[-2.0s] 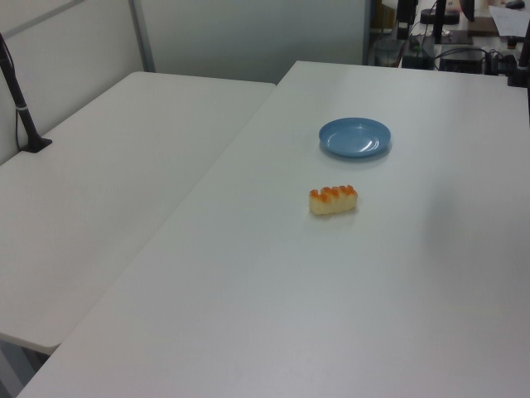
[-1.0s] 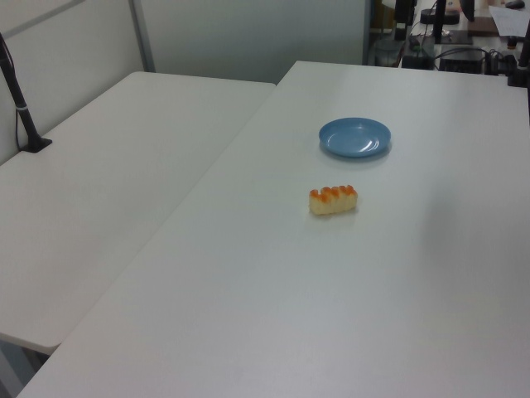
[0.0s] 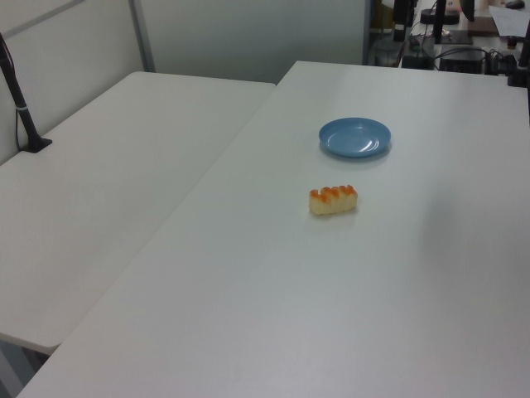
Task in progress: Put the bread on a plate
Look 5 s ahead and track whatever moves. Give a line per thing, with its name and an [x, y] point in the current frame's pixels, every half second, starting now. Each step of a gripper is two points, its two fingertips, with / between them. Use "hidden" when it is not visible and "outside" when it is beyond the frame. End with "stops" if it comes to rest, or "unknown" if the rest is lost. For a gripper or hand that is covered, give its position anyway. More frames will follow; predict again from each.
gripper: [407, 26]/[399, 40] [408, 27]/[400, 41] [409, 31]/[402, 45] [404, 49]/[412, 63] [372, 78]/[387, 93] [346, 124]/[361, 141] [332, 156]/[344, 175] [327, 177]/[337, 197] [328, 182]/[337, 202] [331, 182]/[339, 201] [336, 193]/[341, 207]

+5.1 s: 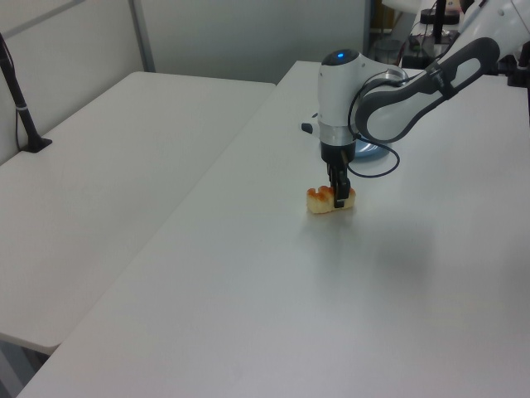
bread roll with orange top: [330, 199] [328, 177] [343, 125] [364, 61] [364, 63] [361, 80] [358, 98] [355, 115] [358, 132] [359, 136] [359, 136]
gripper: [335, 194]/[340, 206] [331, 176]/[334, 187] [350, 125]/[349, 134] [374, 62]/[368, 70] [380, 68]/[371, 74] [375, 80]/[366, 86] [364, 109]/[355, 116] [366, 116]/[356, 124] [372, 112]/[354, 126] [377, 74]/[355, 88] [405, 32]/[382, 47]

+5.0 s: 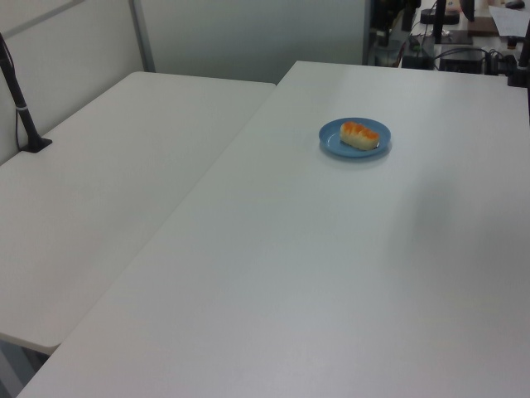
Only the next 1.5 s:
gripper: [406, 30]/[384, 45] [413, 22]/[391, 38] stops

